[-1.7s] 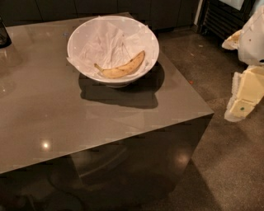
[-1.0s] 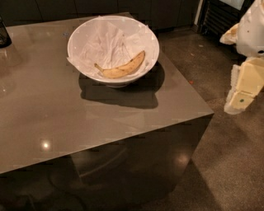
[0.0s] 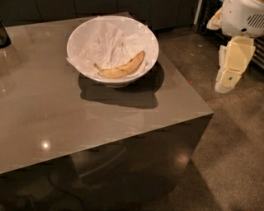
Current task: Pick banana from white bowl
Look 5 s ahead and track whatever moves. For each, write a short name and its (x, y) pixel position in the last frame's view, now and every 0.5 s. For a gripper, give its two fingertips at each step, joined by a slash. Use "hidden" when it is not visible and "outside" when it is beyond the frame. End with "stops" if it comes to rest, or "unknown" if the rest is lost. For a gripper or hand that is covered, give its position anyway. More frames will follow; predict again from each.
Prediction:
robot gripper: (222, 90)/(210, 26) (203, 64)/(195, 7) (193, 54)/(186, 0) (188, 50)/(182, 0) (182, 47)/(174, 0) (174, 44)/(166, 0) (167, 41)/(158, 0) (156, 43)/(146, 0) (148, 44)/(141, 7) (144, 46)/(137, 11) (141, 49)/(132, 16)

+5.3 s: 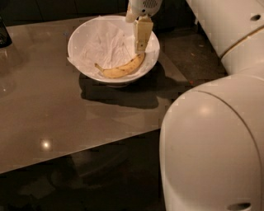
robot gripper: (139, 52)/(130, 20) (135, 56)/(124, 25) (131, 61)/(118, 30) (128, 67)/(114, 38) (126, 72)/(112, 44) (125, 76)/(112, 50) (125, 77)/(112, 53) (125, 77)/(111, 56) (125, 77)/(110, 57) (123, 78)/(108, 59) (122, 78)/(106, 62)

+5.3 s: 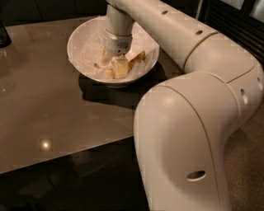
spotted yellow banana: (123, 68) (123, 68) (123, 68) (123, 67) (123, 66) (124, 64) (124, 62) (123, 60) (122, 55) (121, 51) (118, 45)
robot gripper: (121, 79)/(105, 63) (120, 78)/(107, 65) (118, 77)/(109, 67) (117, 76)/(111, 69) (117, 75)/(111, 68) (117, 71)/(110, 63) (116, 68)/(110, 60) (115, 64)/(109, 57) (114, 59)/(108, 52) (114, 54)/(107, 47) (110, 47)/(105, 40)

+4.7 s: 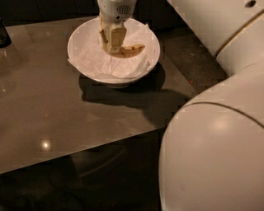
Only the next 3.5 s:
spotted yellow banana: (120, 49) (117, 42) (111, 41) (104, 44) (95, 52) (93, 56) (84, 75) (85, 80)
robot gripper: (113, 52)/(107, 45) (109, 44)/(104, 37) (103, 42)/(99, 35) (96, 44)/(92, 37) (86, 50)/(83, 42) (84, 55)/(81, 46) (75, 72)/(73, 60) (76, 78)/(74, 65)

